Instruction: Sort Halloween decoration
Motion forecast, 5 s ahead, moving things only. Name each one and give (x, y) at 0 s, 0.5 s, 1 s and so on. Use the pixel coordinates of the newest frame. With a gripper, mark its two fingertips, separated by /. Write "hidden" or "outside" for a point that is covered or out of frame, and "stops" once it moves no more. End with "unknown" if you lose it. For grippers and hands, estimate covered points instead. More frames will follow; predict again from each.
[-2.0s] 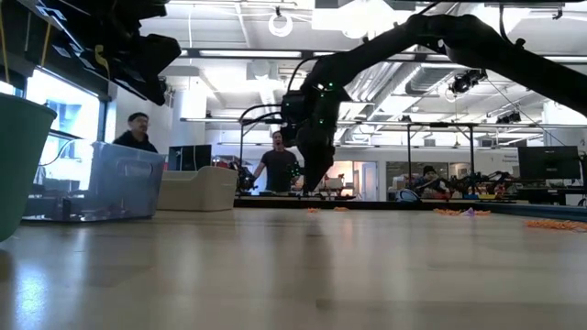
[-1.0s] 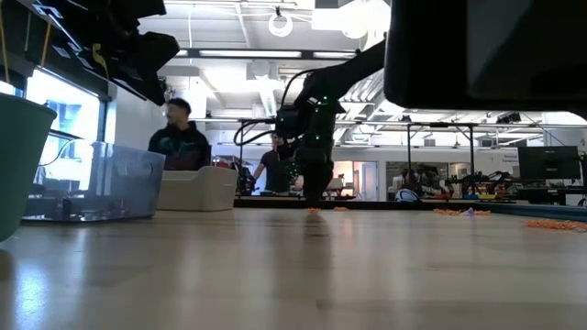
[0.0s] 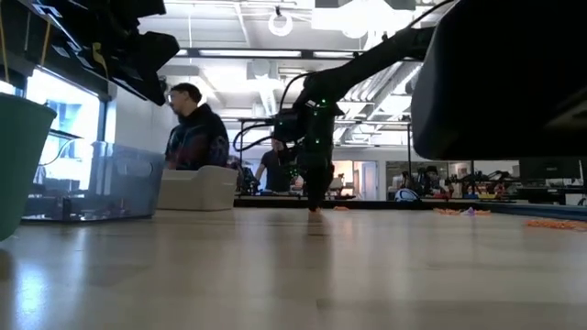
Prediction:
orange toy spider: (315, 210) (325, 207) (324, 197) (305, 193) (283, 188) (249, 167) (220, 138) (216, 146) (215, 153) (215, 160) hidden
robot's right gripper: (317, 215)/(318, 215) (331, 210)/(331, 210) (319, 193)/(319, 193) (301, 188)/(301, 188) (278, 181)/(278, 181) (247, 159)/(247, 159) (220, 131)/(220, 131) (216, 140)/(216, 140) (216, 150)/(216, 150) (213, 156)/(213, 156) (211, 154)/(216, 158)

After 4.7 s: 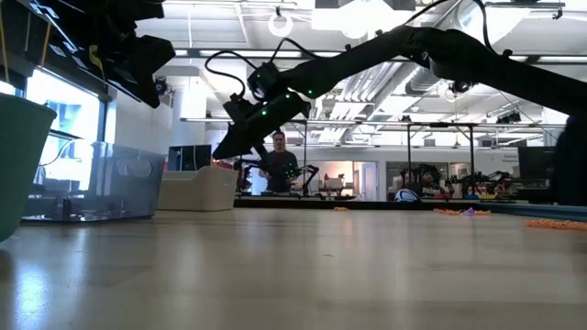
robot's right gripper: (212, 155)/(214, 156) (213, 144)/(218, 149) (266, 132)/(269, 136) (314, 142)/(314, 146) (330, 164)/(331, 168) (338, 207)/(339, 210) (339, 194)/(340, 195) (336, 201)/(337, 201) (344, 218)/(345, 218) (352, 218)/(354, 219) (352, 219)/(353, 219)

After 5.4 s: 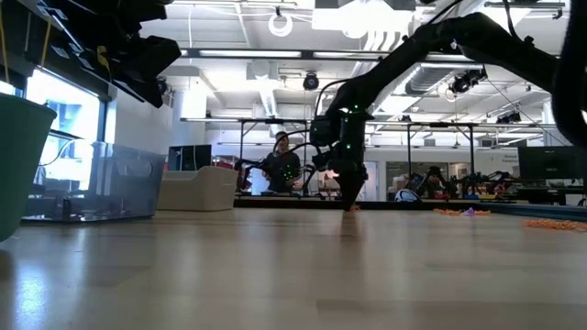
orange toy spider: (353, 208) (338, 187) (258, 133) (211, 130) (214, 143) (208, 153) (202, 163) hidden hidden hidden hidden
robot's right gripper: (352, 218)/(353, 218) (330, 187)/(330, 187) (245, 122)/(245, 122) (207, 129)/(207, 129) (210, 137)/(210, 137) (200, 123)/(200, 123) (201, 157)/(201, 157) (207, 170)/(207, 170) (204, 174)/(204, 174) (191, 164)/(197, 168) (194, 127)/(199, 134)

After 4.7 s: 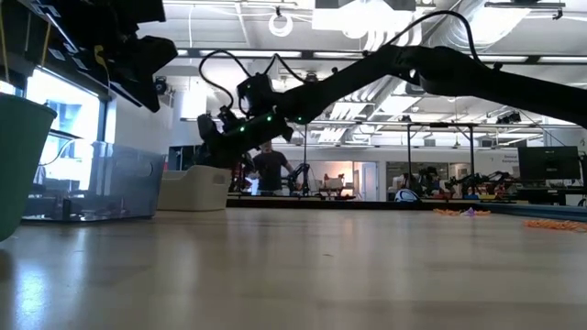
robot's left gripper: (143, 103)/(155, 108) (142, 103)/(153, 108) (149, 93)/(160, 98) (139, 98)/(150, 100) (137, 94)/(144, 98) (155, 67)/(155, 67) (186, 62)/(185, 62) (226, 60)/(225, 59) (256, 68)/(256, 66) (234, 85)/(233, 82) (207, 85)/(206, 82)
robot's right gripper: (190, 158)/(197, 163) (217, 131)/(222, 136) (289, 125)/(291, 130) (320, 125)/(323, 130) (335, 98)/(338, 102) (355, 75)/(358, 78) (375, 66)/(378, 70) (410, 100)/(413, 104) (463, 159)/(471, 160) (486, 174)/(497, 174) (486, 198)/(498, 198)

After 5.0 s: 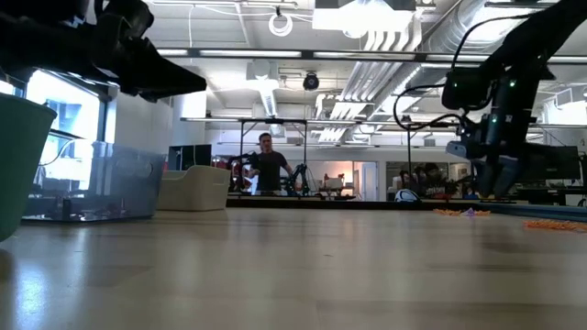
orange toy spider: (482, 213) (482, 213) (482, 213) (482, 213) (479, 211) (467, 202) (455, 193) (417, 177) (361, 156) (292, 141) (231, 146)
robot's left gripper: (207, 85)/(206, 82) (207, 83)/(206, 81) (206, 82)/(205, 80) (205, 81)/(204, 78) (204, 79)/(202, 75) (204, 79)/(202, 75) (204, 79)/(202, 75) (205, 75)/(203, 72) (208, 64)/(207, 60) (207, 56)/(205, 52) (191, 45)/(187, 40)
robot's right gripper: (486, 198)/(498, 198) (483, 206)/(492, 205) (474, 205)/(485, 205) (482, 223)/(492, 222) (483, 223)/(490, 222) (483, 216)/(483, 216) (474, 201)/(474, 201) (389, 150)/(389, 150) (356, 136)/(356, 136) (281, 136)/(281, 136) (217, 148)/(217, 148)

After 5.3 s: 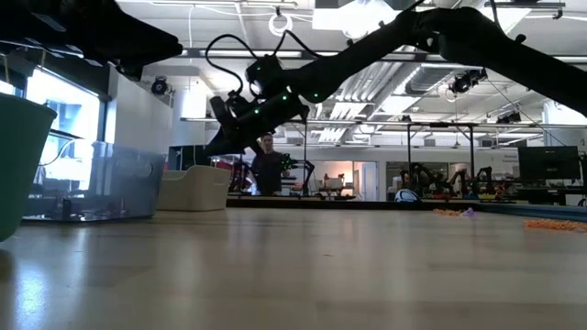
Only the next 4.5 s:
robot's left gripper: (182, 45)/(178, 40) (180, 45)/(176, 40) (179, 47)/(176, 42) (180, 47)/(177, 42) (180, 49)/(177, 44) (181, 46)/(178, 41) (182, 36)/(178, 30) (182, 37)/(178, 31) (179, 34)/(175, 28) (177, 33)/(173, 26)
robot's right gripper: (204, 153)/(204, 153) (201, 150)/(206, 154) (204, 159)/(212, 164) (204, 163)/(210, 165) (200, 164)/(204, 159) (203, 154)/(207, 148) (208, 154)/(214, 145) (206, 153)/(209, 149) (204, 150)/(204, 149) (201, 154)/(206, 147)

